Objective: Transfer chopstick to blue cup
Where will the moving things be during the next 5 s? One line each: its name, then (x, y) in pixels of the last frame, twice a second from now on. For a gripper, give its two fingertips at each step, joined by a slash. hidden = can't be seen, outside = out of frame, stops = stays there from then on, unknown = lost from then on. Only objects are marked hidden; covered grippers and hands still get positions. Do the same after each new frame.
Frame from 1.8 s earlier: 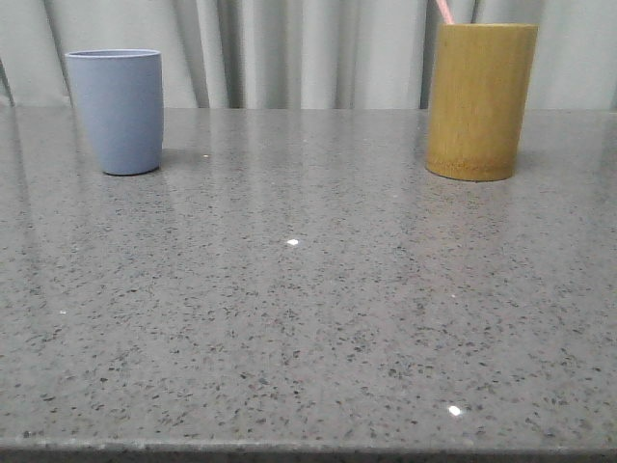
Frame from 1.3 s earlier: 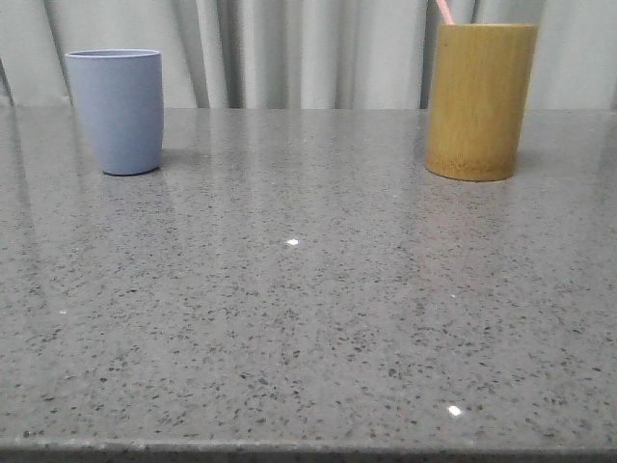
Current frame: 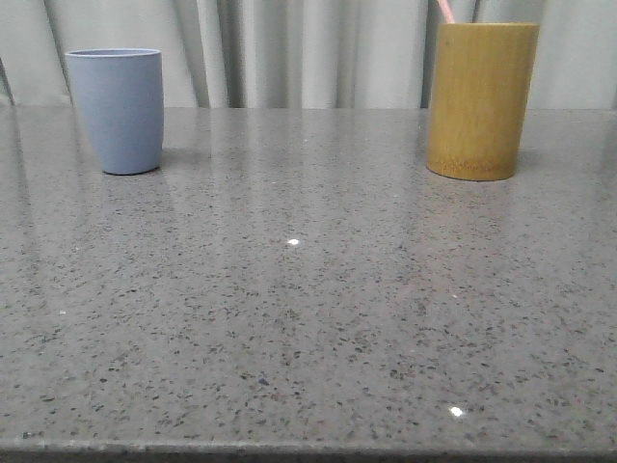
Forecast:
blue cup: (119, 111) (119, 111) (119, 111) (119, 111) (119, 111) (122, 100) (129, 82) (205, 75) (264, 96) (296, 110) (298, 110)
black gripper: outside outside outside outside (38, 29)/(94, 22) (49, 36)/(92, 28) (68, 47)/(90, 38) (151, 51)/(167, 43) (213, 74)/(231, 66) (247, 84)/(286, 72) outside

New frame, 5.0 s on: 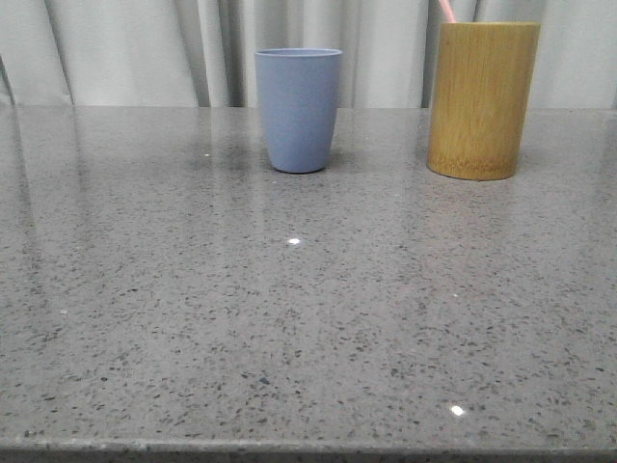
pink chopstick: (448, 17) (448, 17) (448, 17) (448, 17) (446, 16) (443, 16) (457, 9) hidden hidden (269, 10) (278, 14)

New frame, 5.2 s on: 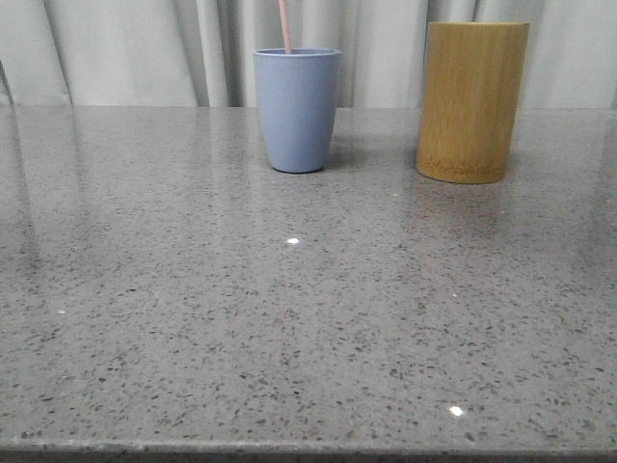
pink chopstick: (284, 17) (289, 23) (286, 26) (270, 27) stops

